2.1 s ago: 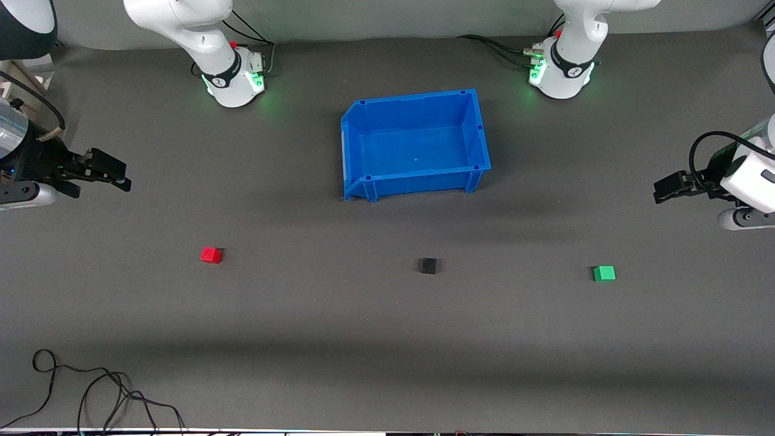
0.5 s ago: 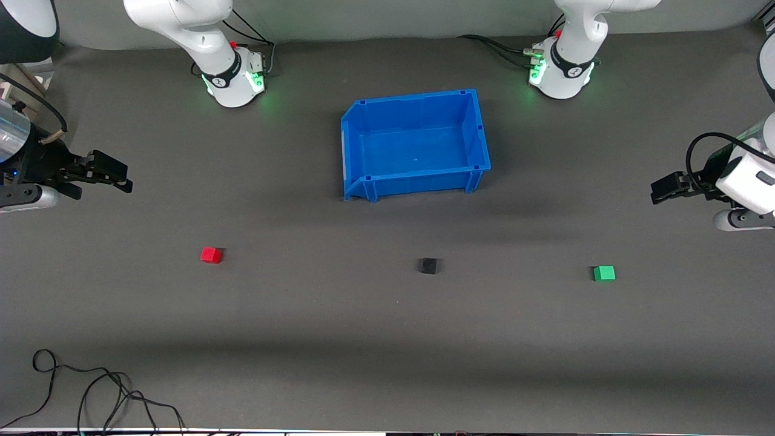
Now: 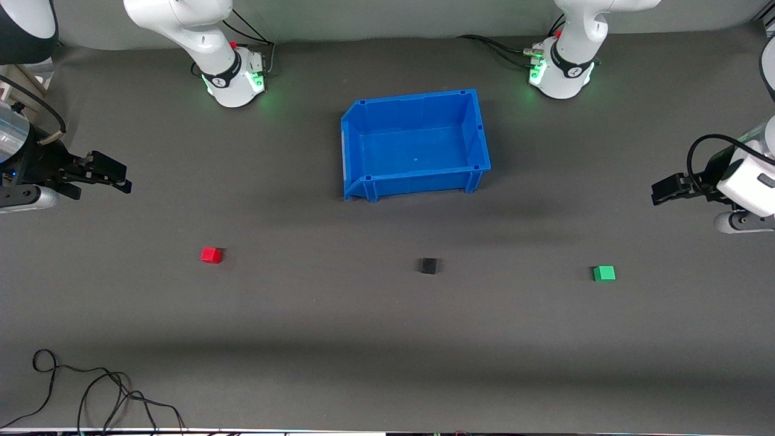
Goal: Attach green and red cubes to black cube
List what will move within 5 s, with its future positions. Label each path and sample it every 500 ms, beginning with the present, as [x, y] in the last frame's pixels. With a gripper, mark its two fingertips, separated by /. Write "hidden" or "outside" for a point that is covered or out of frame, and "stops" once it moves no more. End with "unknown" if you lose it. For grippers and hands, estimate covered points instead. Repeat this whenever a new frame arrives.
red cube: [212, 256] [212, 256] [212, 256] [212, 256] [212, 256] [212, 256] [212, 256] [212, 256] [212, 255] [221, 252] [257, 250]
green cube: [604, 274] [604, 274] [604, 274] [604, 274] [604, 274] [604, 274] [604, 274] [605, 275] [606, 277] [600, 284] [556, 282]
robot's left gripper: [657, 201]/[706, 197] [661, 205]/[713, 201] [664, 216]/[710, 207] [657, 249]/[691, 227] [642, 260]/[657, 229] [632, 285]/[628, 252] [615, 297]/[607, 265] [619, 296]/[613, 265] [612, 292]/[608, 265] [617, 295]/[615, 281] [584, 306]/[581, 291]
robot's right gripper: [82, 195]/[128, 189] [102, 215]/[145, 211] [141, 248]/[178, 245] [167, 256]/[200, 255] [185, 265]/[215, 264] [192, 264]/[220, 264] [194, 263]/[222, 263] [198, 263]/[222, 263] [206, 264]/[219, 264] [209, 257]/[221, 258] [232, 250]/[243, 257]

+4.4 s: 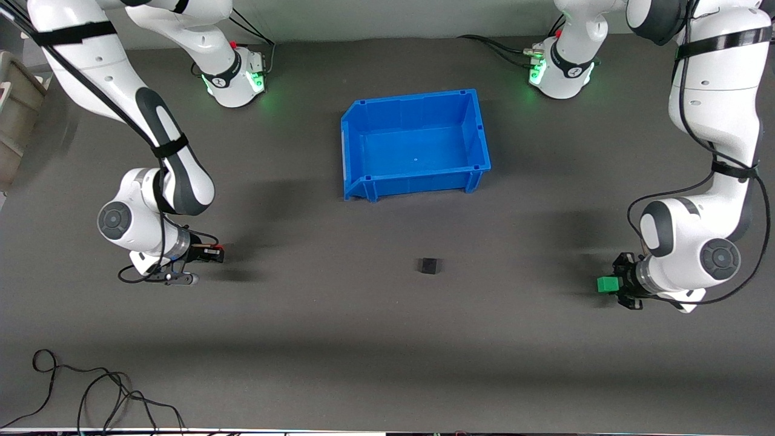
red cube: [214, 252] [250, 250] [286, 248] [322, 250] [353, 253] [377, 254] [392, 256] [402, 256] [407, 259] [407, 264] [410, 266]
green cube: [608, 285] [564, 282] [520, 280] [486, 275] [474, 272] [465, 272] [454, 269] [449, 270] stops
robot's left gripper: [615, 291]/[613, 277] [596, 307]/[592, 293] [536, 297]/[534, 282] [495, 284]/[495, 270] [481, 281]/[480, 267] [472, 280]/[471, 266] [462, 276]/[462, 263] [456, 278]/[456, 265] stops
robot's right gripper: [209, 259]/[221, 259] [223, 252]/[234, 257] [271, 247]/[279, 258] [318, 246]/[323, 259] [353, 252]/[355, 265] [371, 248]/[371, 262] [387, 252]/[387, 266] [397, 250]/[396, 263] [402, 253]/[401, 266] [403, 260]/[402, 273] [406, 261]/[404, 274]

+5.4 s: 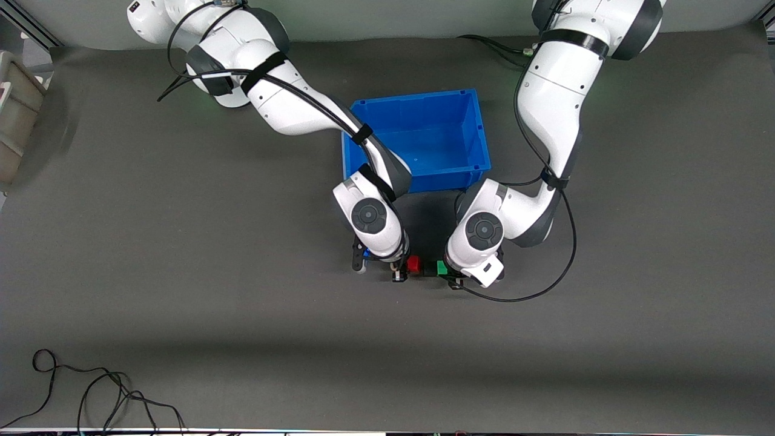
robot's left gripper: [450, 276]/[449, 263] [450, 276]/[449, 263] [450, 276]/[449, 263] [450, 276]/[449, 263] [450, 276]/[449, 263] [451, 278]/[449, 261] [452, 289]/[449, 257] [485, 285]/[488, 250] [536, 282]/[550, 246] [570, 272]/[593, 240] [642, 231]/[680, 210]
robot's right gripper: [407, 259]/[407, 272] [406, 260]/[406, 273] [406, 262]/[405, 275] [408, 265]/[407, 278] [409, 264]/[409, 277] [410, 257]/[408, 284] [402, 260]/[404, 293] [341, 234]/[358, 269] [247, 194]/[278, 223] [182, 180]/[221, 203] [163, 185]/[205, 205]

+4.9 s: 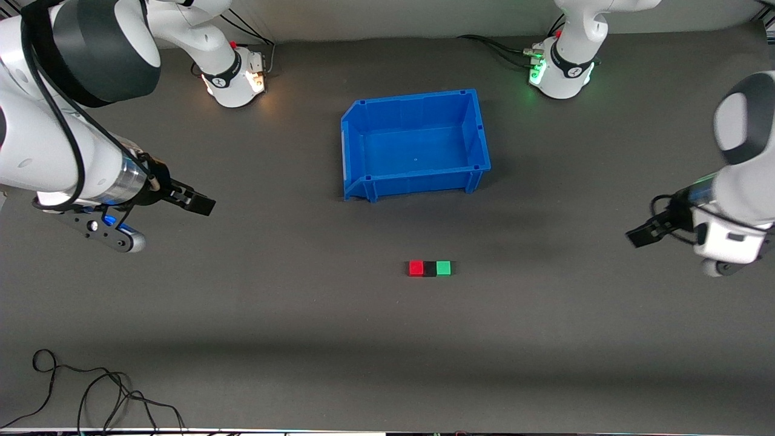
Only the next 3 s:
robot's left gripper: [632, 236]/[668, 212] [644, 226]/[686, 210] [649, 213]/[695, 206] [663, 203]/[715, 199] [658, 204]/[709, 201] [654, 204]/[704, 203] [652, 204]/[702, 202]
robot's right gripper: [168, 184]/[209, 204] [134, 194]/[179, 205] [127, 197]/[174, 202] [99, 203]/[144, 204] [88, 198]/[133, 196] stops

